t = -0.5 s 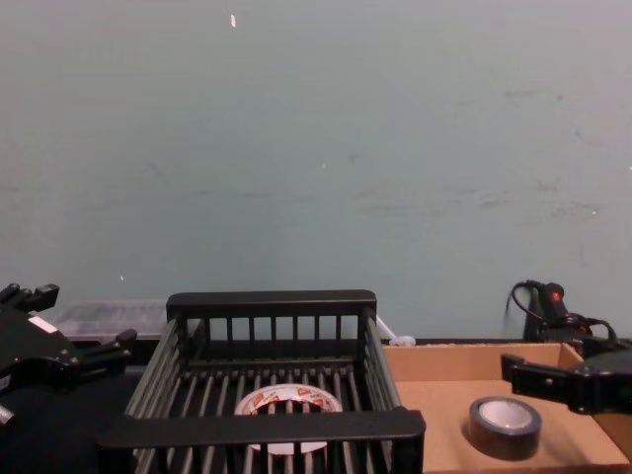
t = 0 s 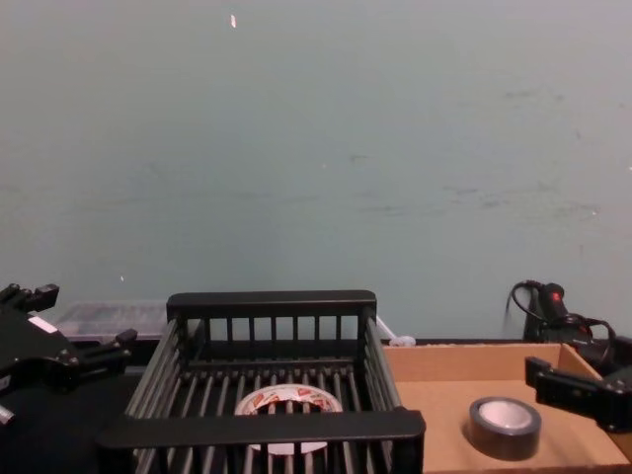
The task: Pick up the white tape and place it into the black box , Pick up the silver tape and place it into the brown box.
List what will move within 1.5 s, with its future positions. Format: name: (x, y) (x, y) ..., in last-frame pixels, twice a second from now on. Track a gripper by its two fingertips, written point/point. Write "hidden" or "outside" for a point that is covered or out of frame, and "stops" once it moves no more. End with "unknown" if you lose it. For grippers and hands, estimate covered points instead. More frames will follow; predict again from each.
robot's right gripper: (531, 358)/(613, 344) (553, 375)/outside (560, 376)/outside (559, 378)/outside

